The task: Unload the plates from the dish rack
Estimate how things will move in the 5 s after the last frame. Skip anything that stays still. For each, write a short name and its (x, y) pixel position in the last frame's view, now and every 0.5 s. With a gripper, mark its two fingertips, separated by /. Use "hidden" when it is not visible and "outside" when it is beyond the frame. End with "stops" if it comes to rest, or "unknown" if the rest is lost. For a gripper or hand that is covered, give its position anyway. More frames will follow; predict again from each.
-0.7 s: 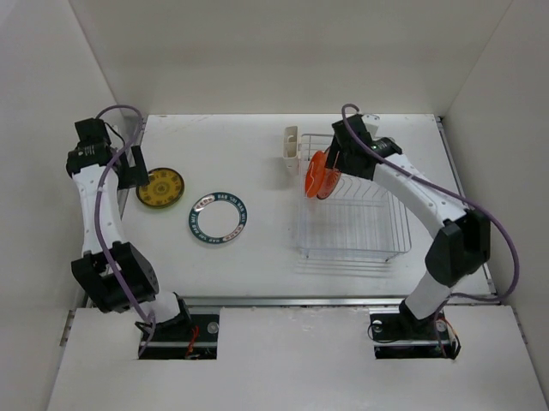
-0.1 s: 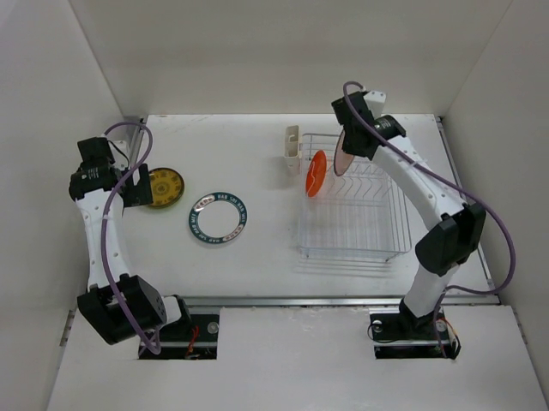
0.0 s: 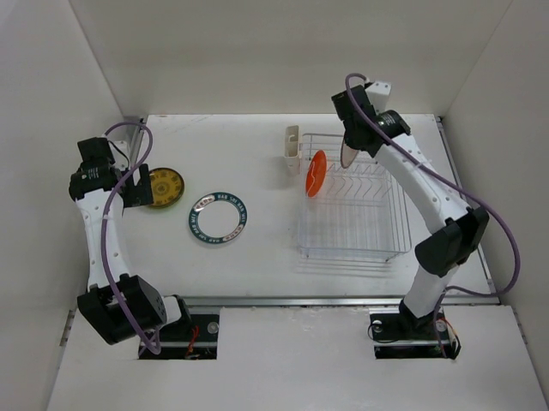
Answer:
white plate with orange sunburst: (350, 144) (293, 174) (235, 203) (219, 214) stops
solid orange plate: (316, 173) (316, 173) (316, 173) (316, 173) (316, 173) (316, 173) (316, 173) (329, 159) (290, 160) (232, 176) (203, 182)
robot's left gripper: (109, 207)/(147, 202) (113, 209)/(150, 204) (112, 213)/(149, 208) (112, 213)/(150, 208) (114, 214)/(151, 209) (114, 214)/(151, 210) (114, 215)/(151, 211) (114, 215)/(151, 211) (148, 209)/(179, 209) (186, 197)/(206, 194) (200, 189)/(203, 188)
robot's right gripper: (365, 139)/(366, 140) (277, 165)/(278, 164) (231, 204)/(236, 204) (235, 214)/(253, 212) (238, 212)/(257, 207) (289, 153)/(315, 155) (320, 170)/(339, 173) (334, 163)/(336, 163) (317, 145)/(318, 146) (241, 179)/(242, 179) (226, 188)/(227, 188)

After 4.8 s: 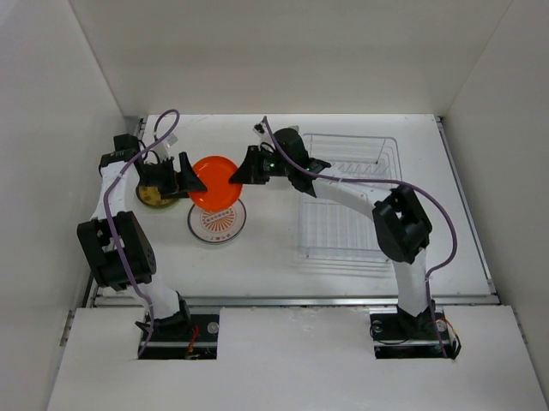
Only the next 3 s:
solid orange plate: (214, 183) (184, 181) (153, 178) (149, 184) (158, 187) (154, 192) (154, 192)
robot's left gripper: (191, 194)/(207, 188) (201, 188)/(203, 188) (154, 182)/(155, 180) (137, 191)/(139, 188) (139, 202)/(160, 185) (110, 191)/(140, 177) (62, 213)/(103, 198)
robot's right gripper: (229, 181)/(230, 181) (227, 188)/(230, 188) (225, 182)/(244, 183) (243, 186)/(264, 184) (249, 190)/(270, 187) (266, 182)/(289, 178) (344, 182)/(373, 191)

